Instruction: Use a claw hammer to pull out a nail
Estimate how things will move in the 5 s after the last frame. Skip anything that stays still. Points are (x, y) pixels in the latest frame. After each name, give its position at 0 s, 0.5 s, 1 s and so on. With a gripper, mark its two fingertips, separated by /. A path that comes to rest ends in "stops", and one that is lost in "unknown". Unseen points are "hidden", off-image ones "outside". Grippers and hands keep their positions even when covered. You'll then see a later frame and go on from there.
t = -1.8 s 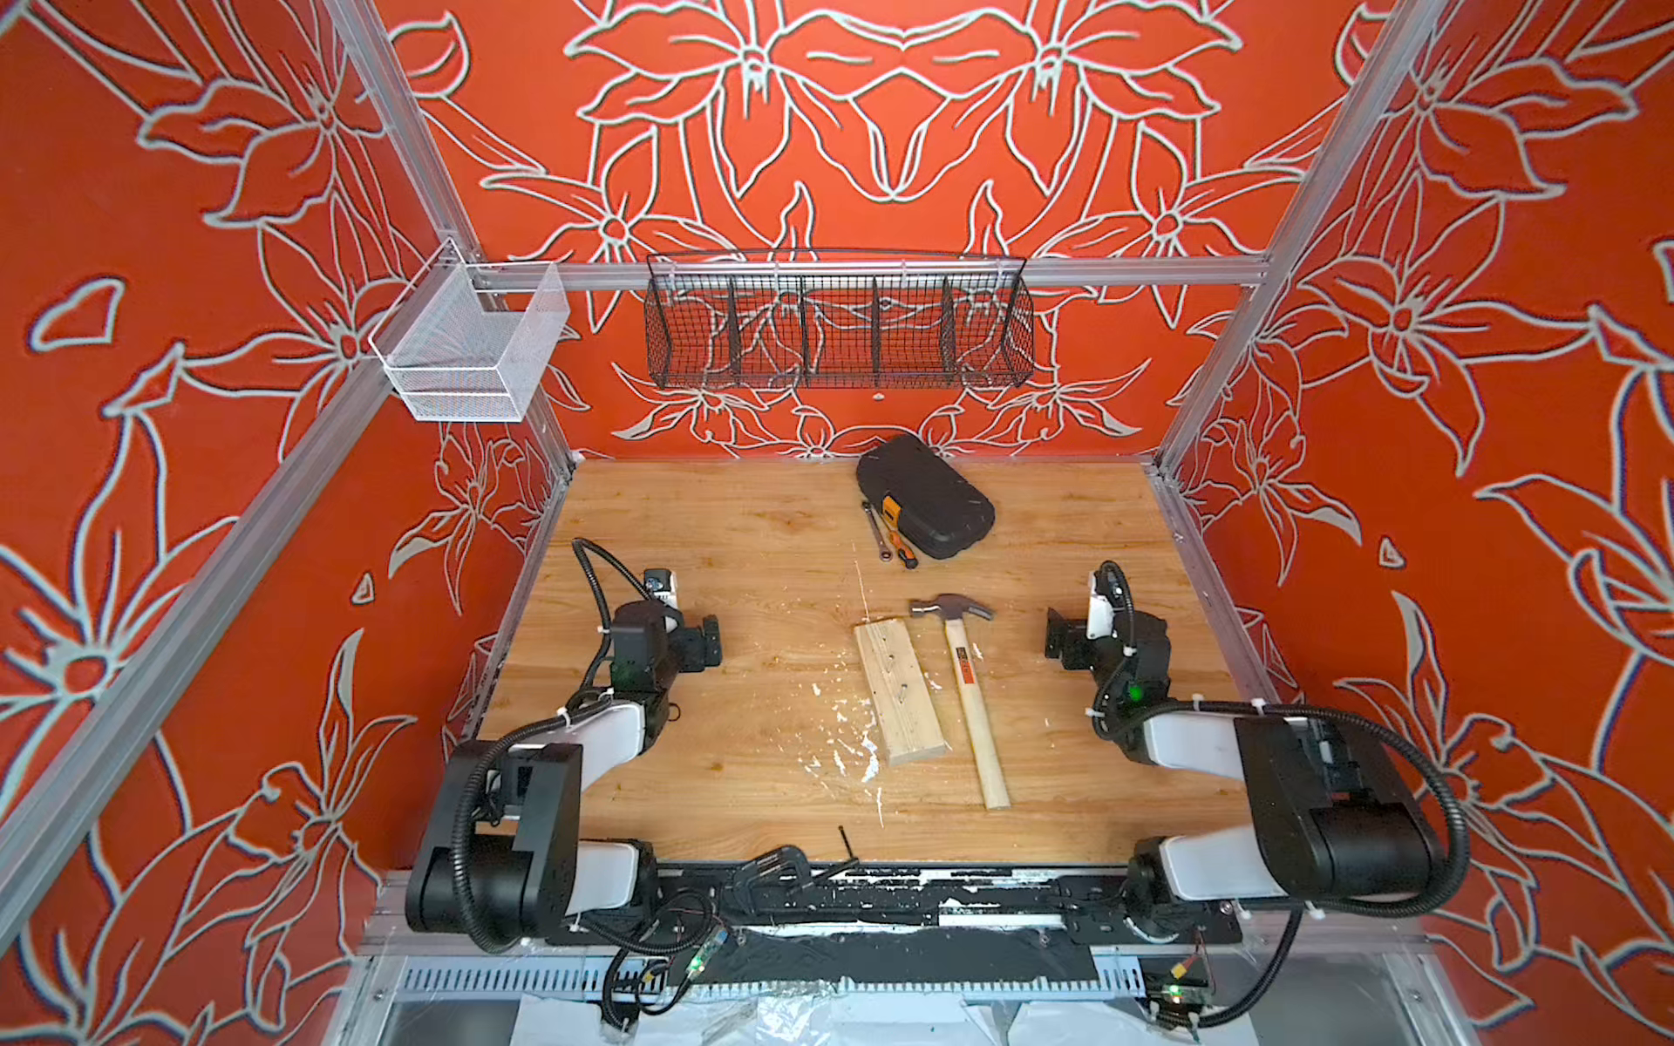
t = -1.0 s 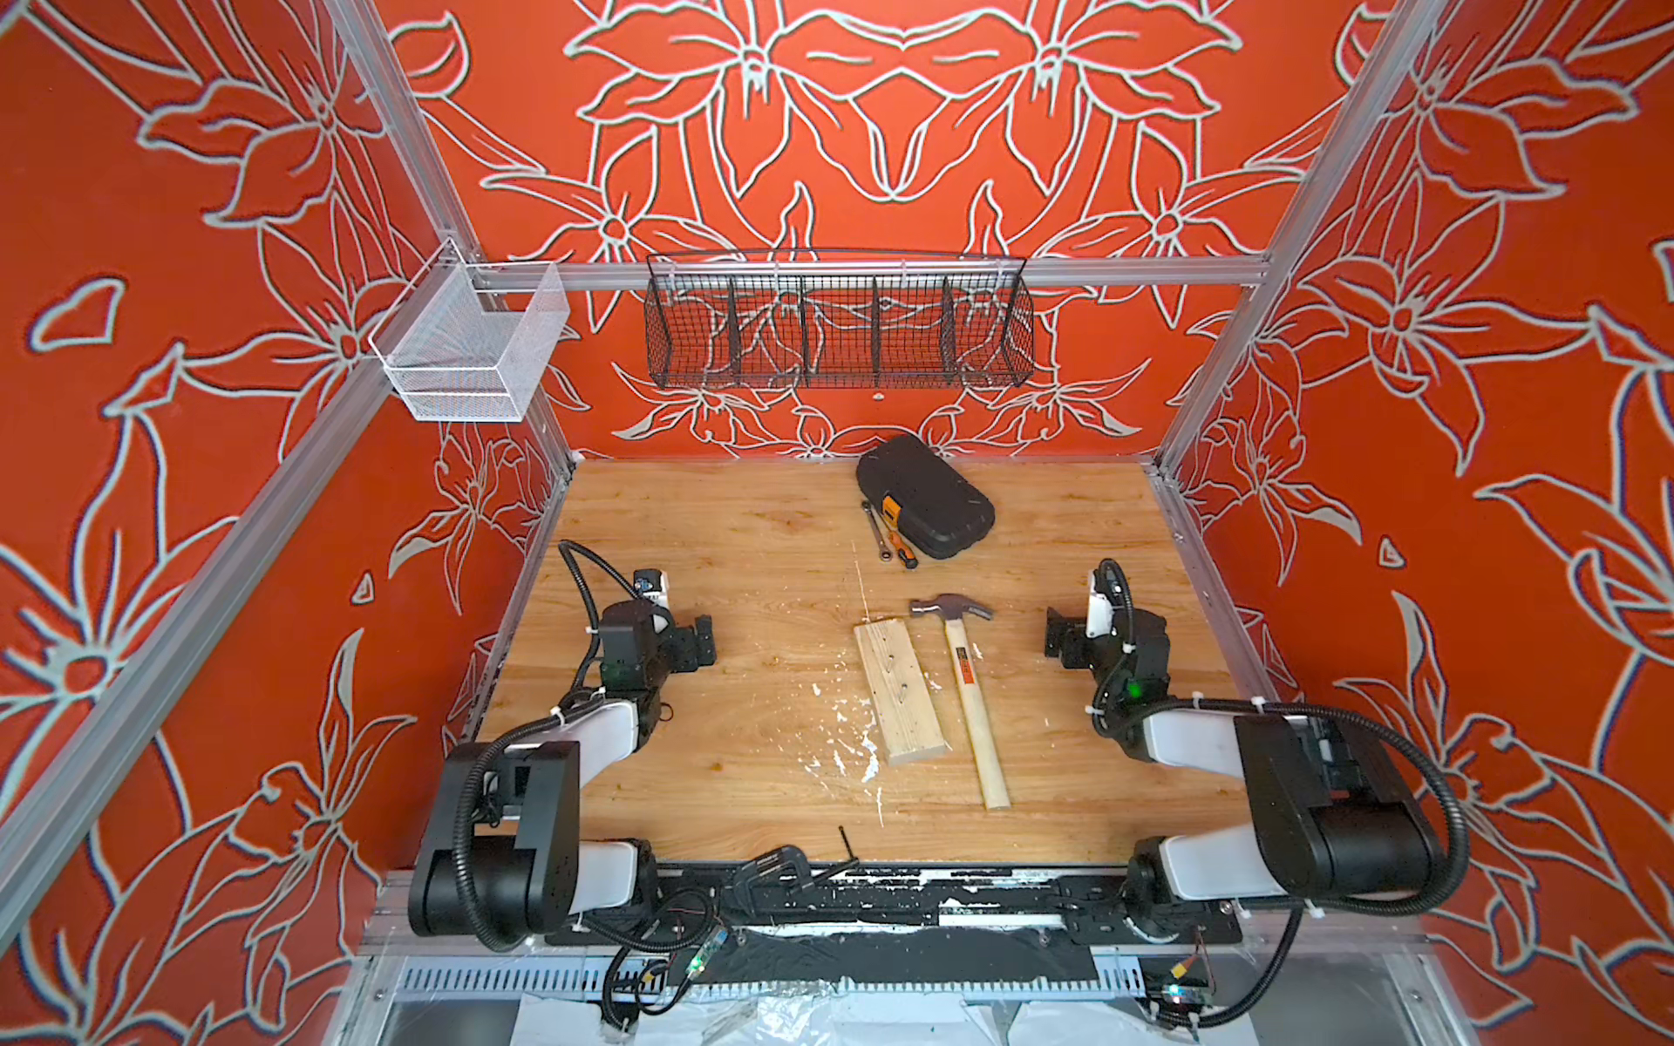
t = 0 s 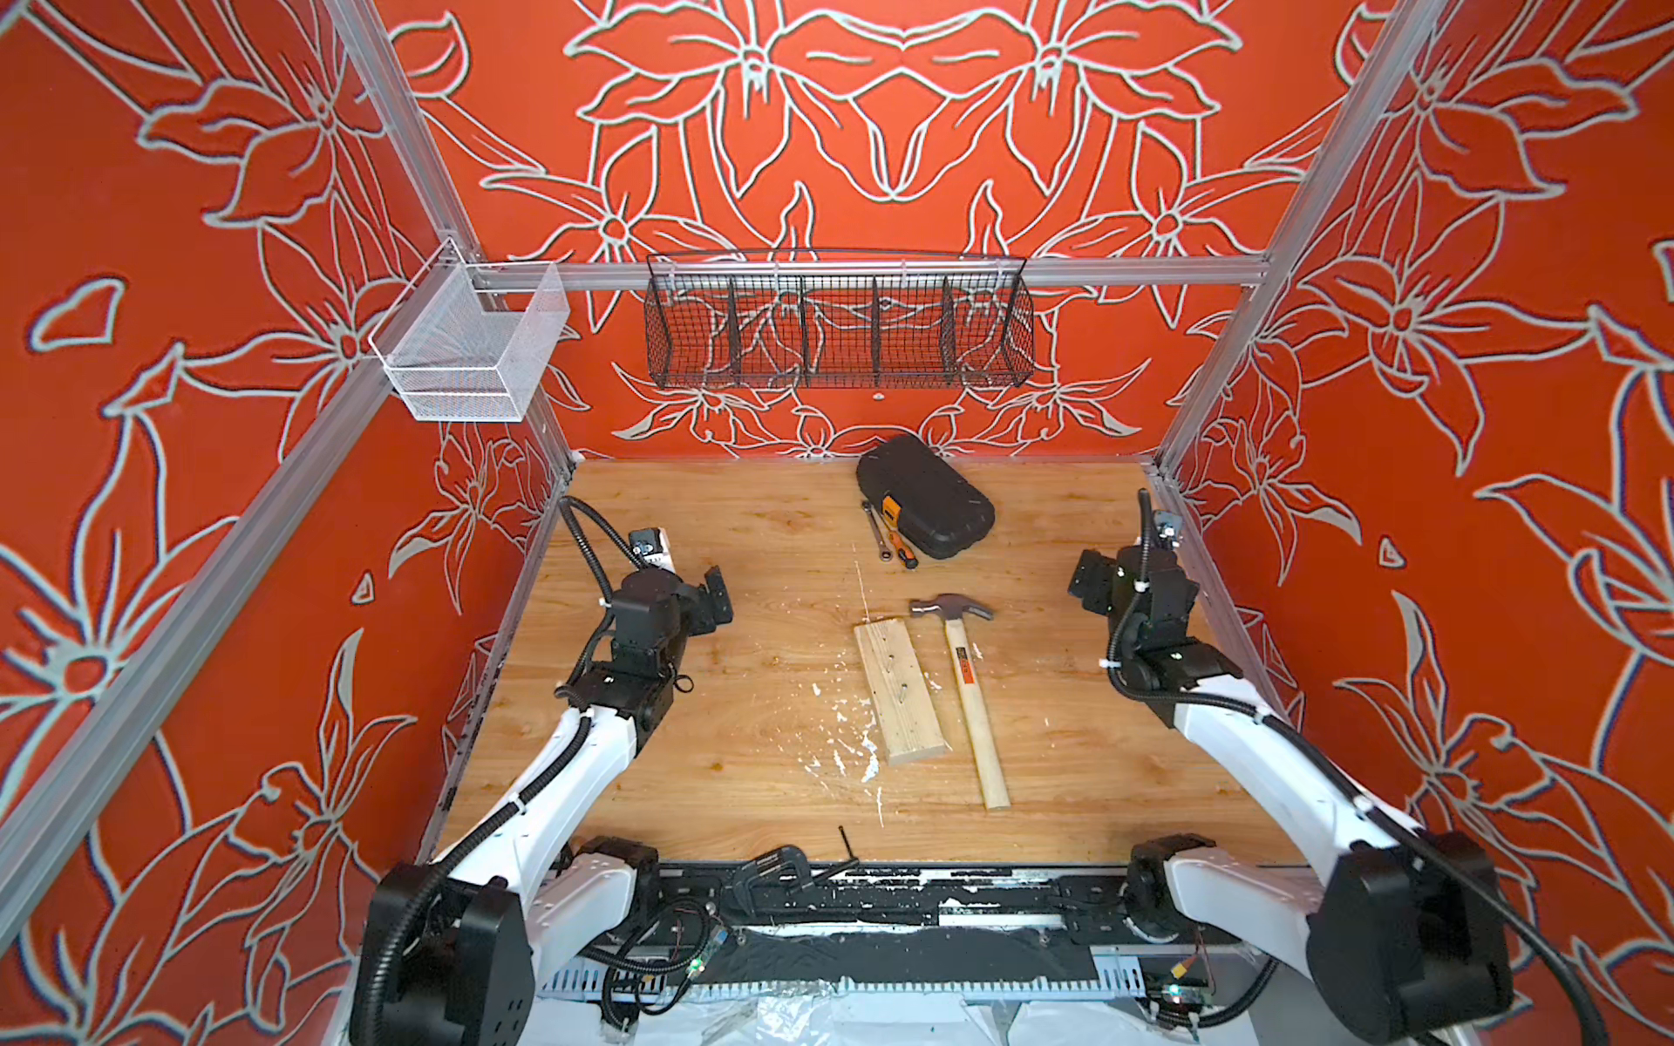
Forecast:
robot's left gripper: (652, 583)/(716, 571) (744, 581)/(805, 573) (778, 611)/(832, 604) (780, 626)/(832, 619) (779, 629)/(832, 621) (773, 631)/(826, 623) (771, 631)/(825, 623) (771, 634)/(824, 626) (780, 625)/(832, 616) stops
robot's right gripper: (1100, 553)/(1167, 576) (1026, 558)/(1092, 570) (948, 621)/(997, 620) (937, 650)/(977, 646) (942, 658)/(972, 654) (947, 651)/(966, 649) (951, 650)/(968, 647) (955, 650)/(971, 646) (958, 637)/(974, 633) (959, 650)/(975, 645) (958, 659)/(973, 655)

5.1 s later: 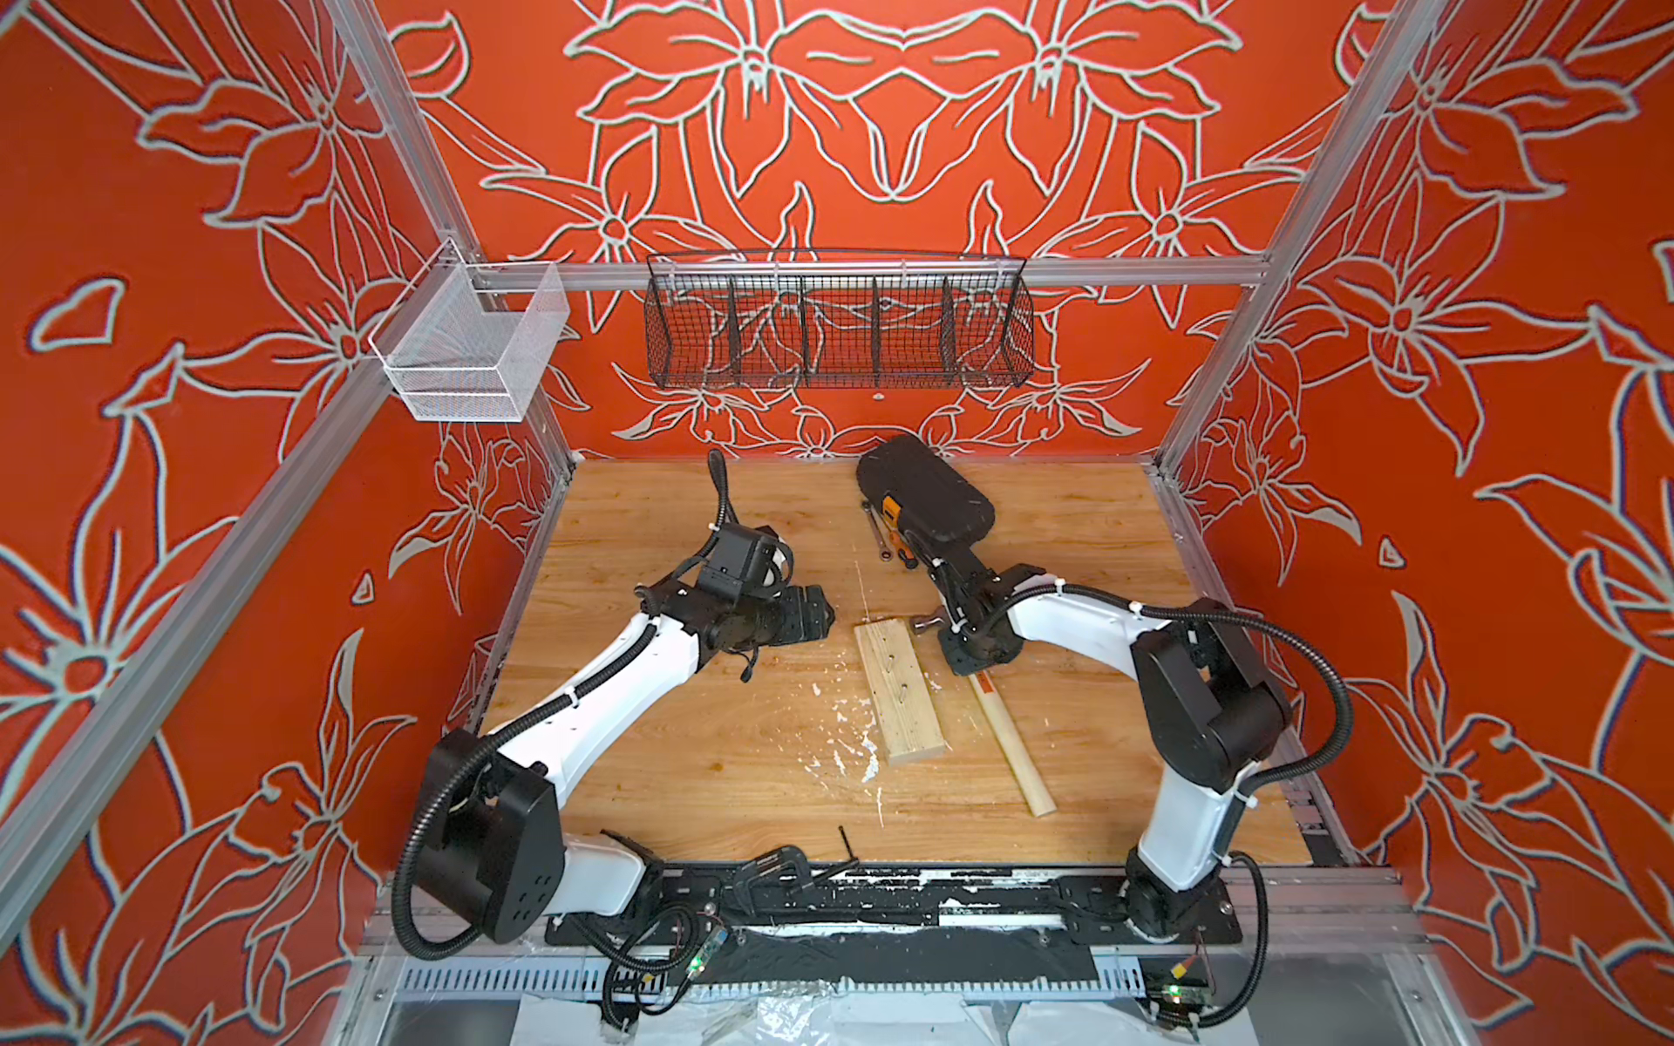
robot's left gripper: (780, 626)/(833, 617) (778, 627)/(831, 618) (775, 629)/(828, 619) (773, 628)/(826, 618) (778, 628)/(830, 618) (788, 617)/(839, 605) (797, 606)/(837, 587) (823, 599)/(849, 575) (850, 614)/(868, 589) (867, 612)/(882, 589) (882, 623)/(895, 604)
robot's right gripper: (958, 659)/(973, 655) (947, 642)/(968, 637) (944, 637)/(965, 632) (948, 635)/(964, 632) (964, 629)/(981, 625) (973, 623)/(990, 619) (947, 628)/(964, 621) (911, 631)/(925, 620) (892, 639)/(906, 626) stops

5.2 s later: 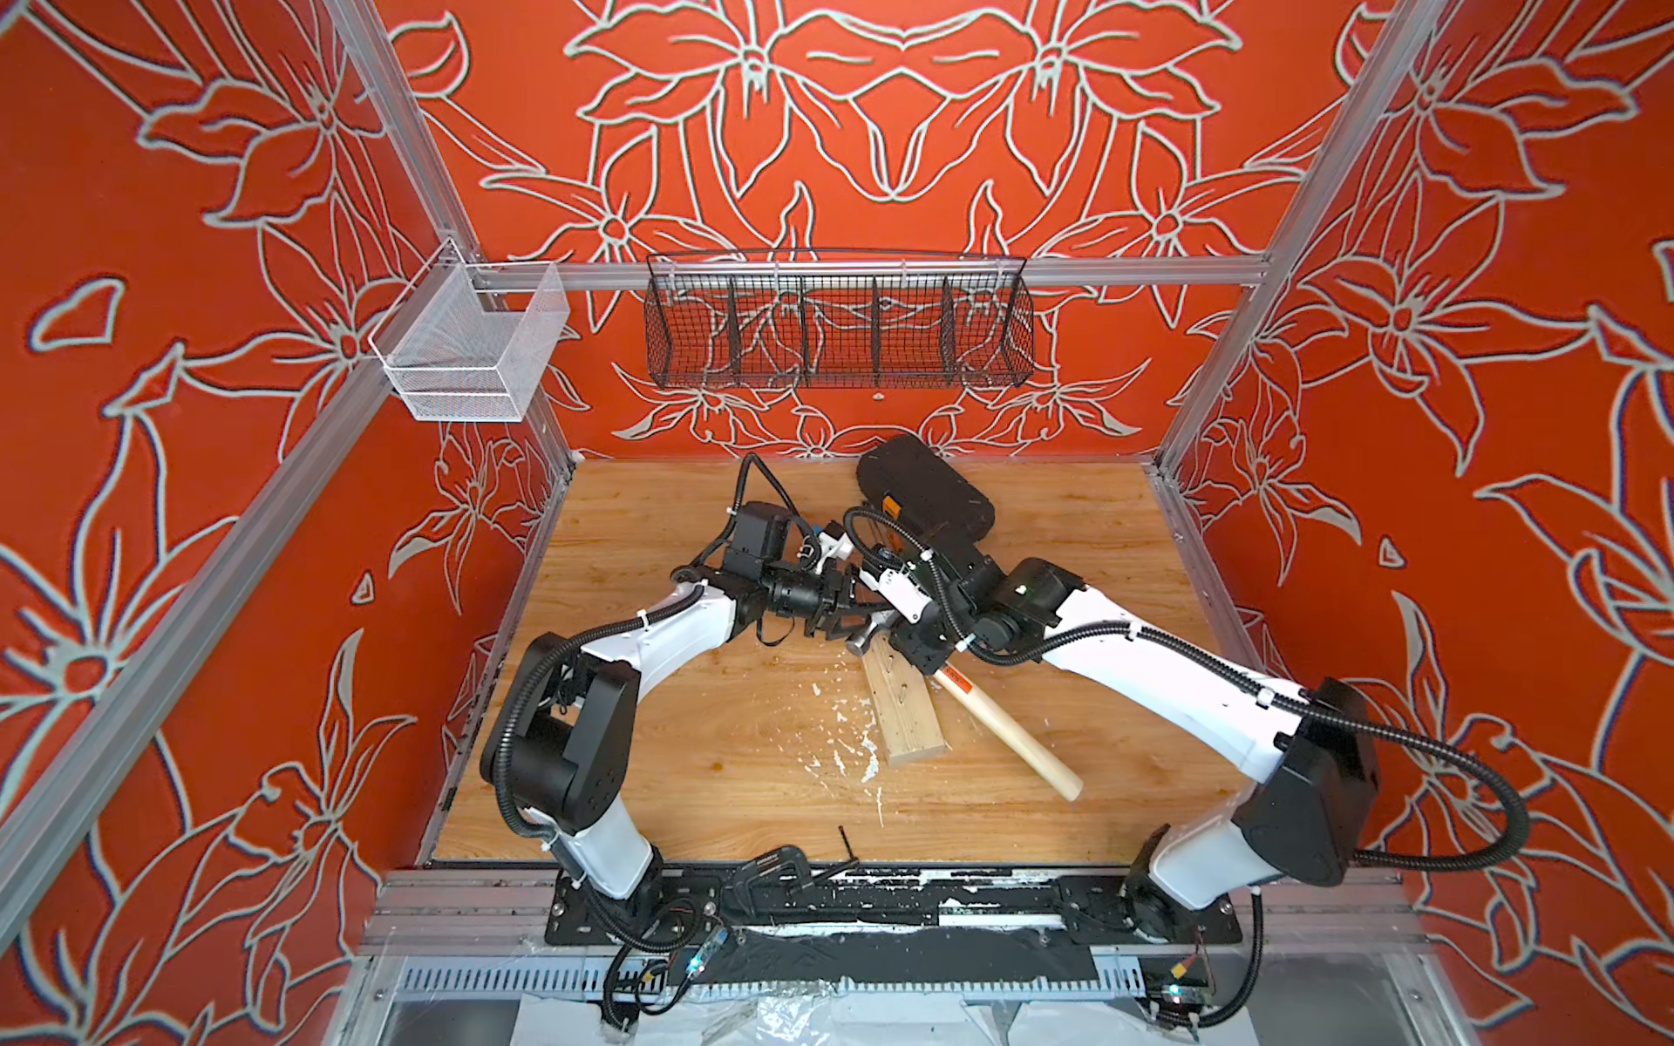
claw hammer with wooden handle: (978, 701) (978, 698) (980, 698) (978, 698) (984, 686) (990, 657) (994, 632) (997, 591) (1000, 571) (1005, 559) (1010, 538)
robot's left gripper: (885, 623)/(897, 606) (894, 630)/(905, 616) (900, 632)/(909, 621) (903, 630)/(909, 624) (909, 618)/(914, 612) (906, 606)/(910, 598) (907, 588)/(911, 580) (911, 566)/(914, 557) (914, 552)/(915, 543) (914, 543)/(915, 534) (916, 523)/(917, 514)
robot's right gripper: (887, 640)/(900, 627) (888, 640)/(901, 627) (890, 641)/(903, 628) (891, 640)/(904, 627) (896, 630)/(912, 614) (902, 610)/(929, 588) (935, 579)/(960, 568) (944, 590)/(960, 588) (945, 587)/(962, 590) (962, 567)/(977, 576) (962, 558)/(973, 570)

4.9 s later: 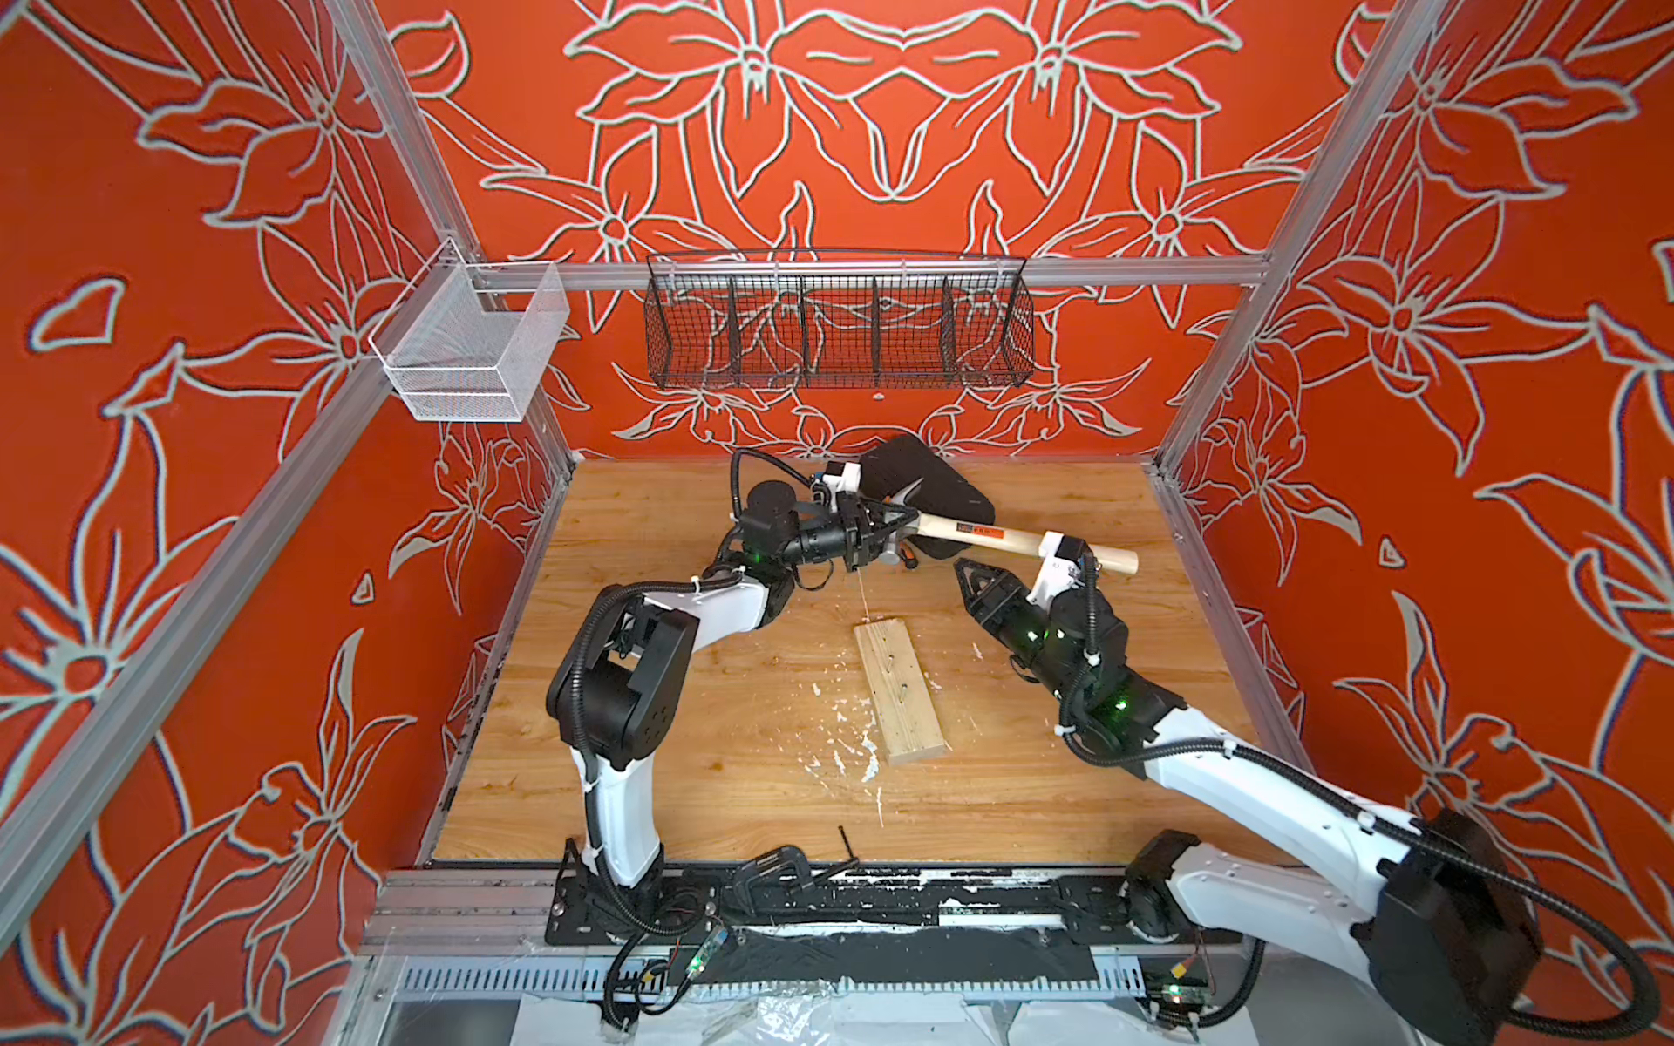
claw hammer with wooden handle: (1010, 539) (1012, 533) (1014, 525) (1019, 517) (1022, 493) (1020, 487) (1022, 487) (1015, 468) (1010, 465) (1020, 458) (1025, 465)
robot's right gripper: (962, 561)/(973, 572) (956, 546)/(966, 559) (971, 525)/(980, 538) (975, 495)/(981, 508) (978, 479)/(981, 489) (968, 474)/(975, 487) (973, 482)/(980, 495) (967, 476)/(970, 484) (965, 476)/(966, 484) (973, 479)/(975, 484) (978, 490)/(982, 495)

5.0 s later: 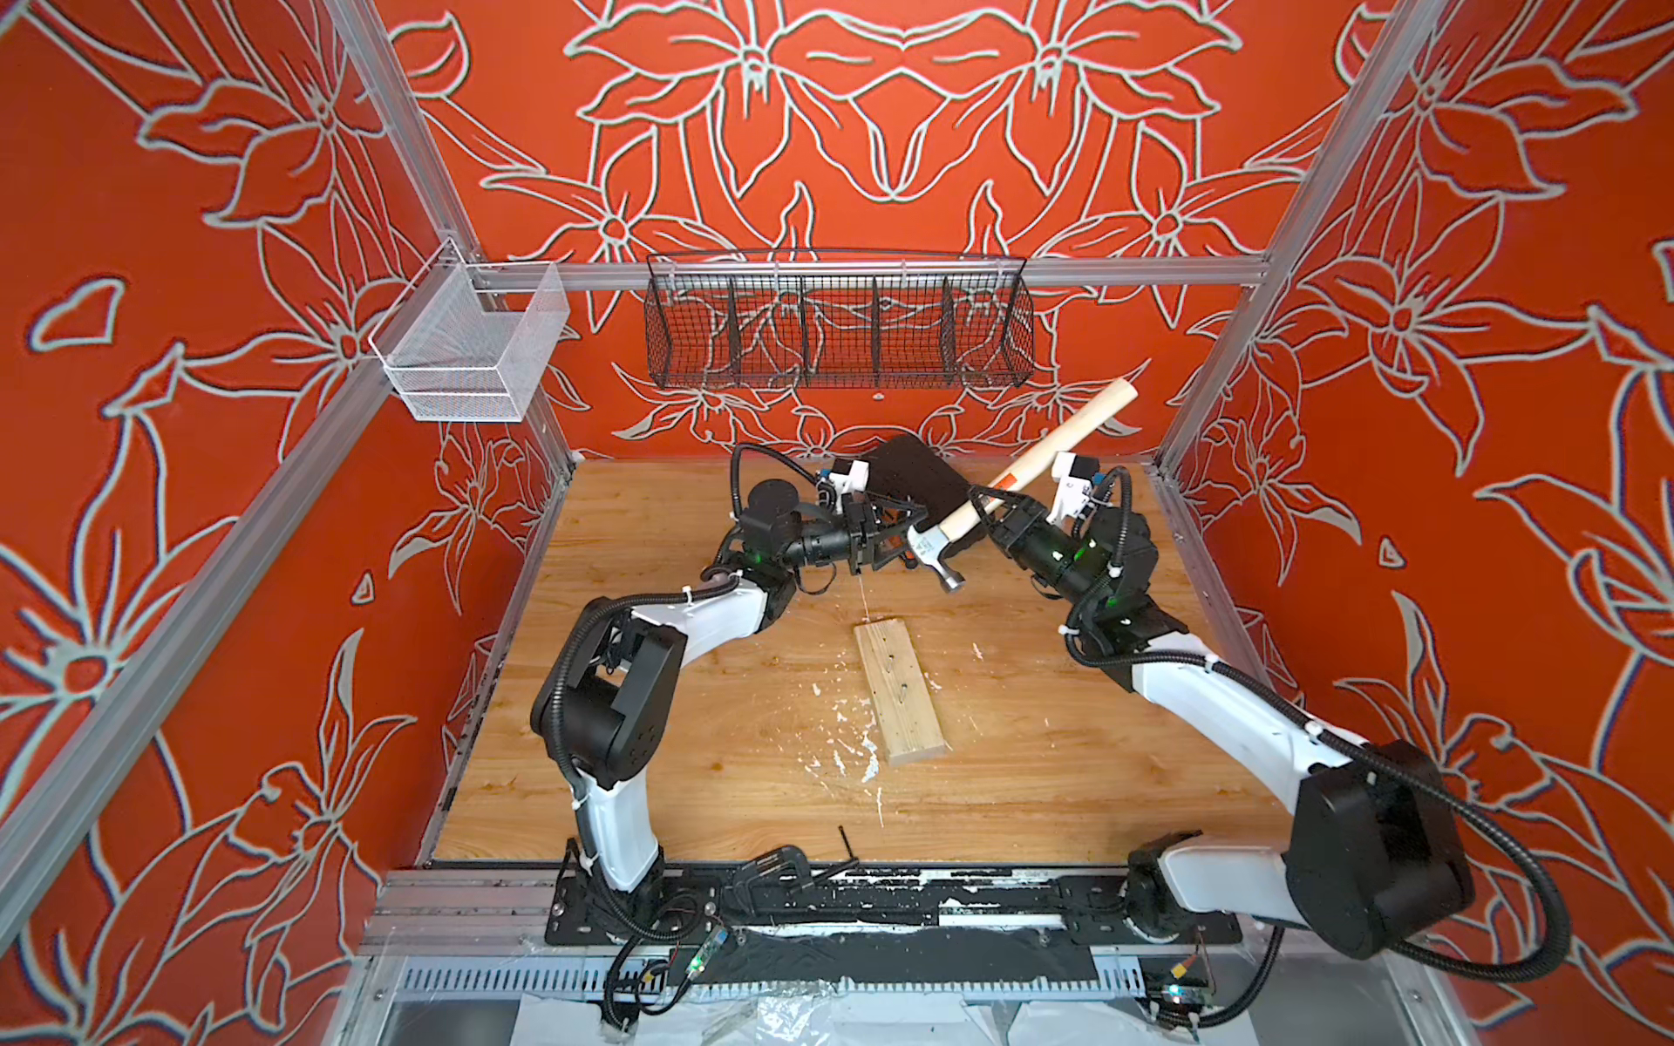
claw hammer with wooden handle: (1025, 465) (1014, 510) (989, 570) (956, 597) (931, 613) (912, 623) (900, 624) (896, 624) (892, 620) (896, 614) (923, 609)
robot's left gripper: (921, 532)/(924, 512) (862, 528)/(877, 514) (851, 606)/(869, 592) (847, 631)/(866, 618) (858, 626)/(865, 622) (860, 638)/(863, 636) stops
robot's right gripper: (978, 490)/(982, 495) (978, 541)/(985, 545) (955, 609)/(965, 607) (934, 659)/(945, 653) (917, 672)/(928, 666) (907, 666)/(918, 659) (897, 664)/(908, 657) (895, 662)/(906, 655) (891, 657)/(903, 649) (892, 650)/(903, 644) (908, 651)/(919, 645)

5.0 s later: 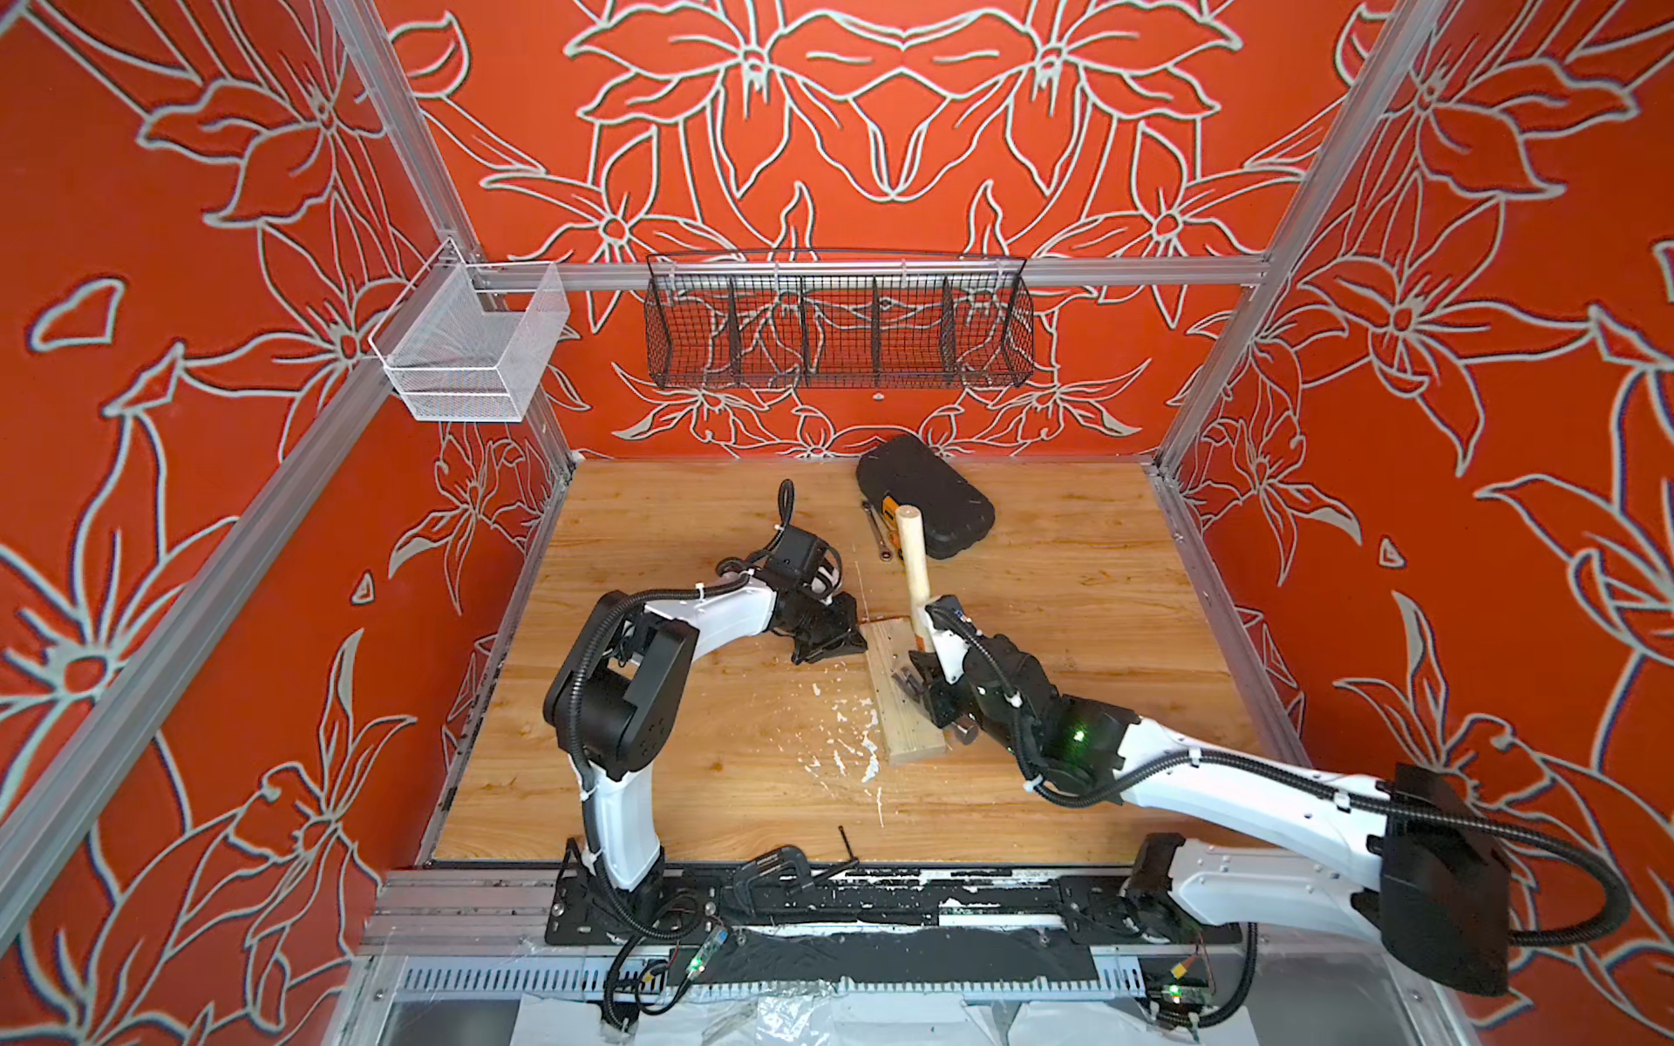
claw hammer with wooden handle: (923, 609) (934, 607) (940, 607) (949, 603) (949, 584) (936, 559) (922, 536) (899, 521) stops
robot's left gripper: (866, 649)/(867, 648) (867, 648)/(868, 648) (867, 648)/(868, 648) (866, 650)/(867, 650) (862, 640)/(870, 636) (852, 652)/(876, 646) (854, 650)/(873, 647) (828, 650)/(851, 654) stops
robot's right gripper: (908, 651)/(919, 645) (915, 646)/(926, 640) (919, 647)/(931, 641) (927, 645)/(939, 639) (926, 626)/(938, 619) (913, 601)/(926, 594) (902, 581)/(915, 575) (885, 566)/(897, 560) (875, 564)/(887, 558) (874, 569)/(885, 563) (881, 558)/(893, 552)

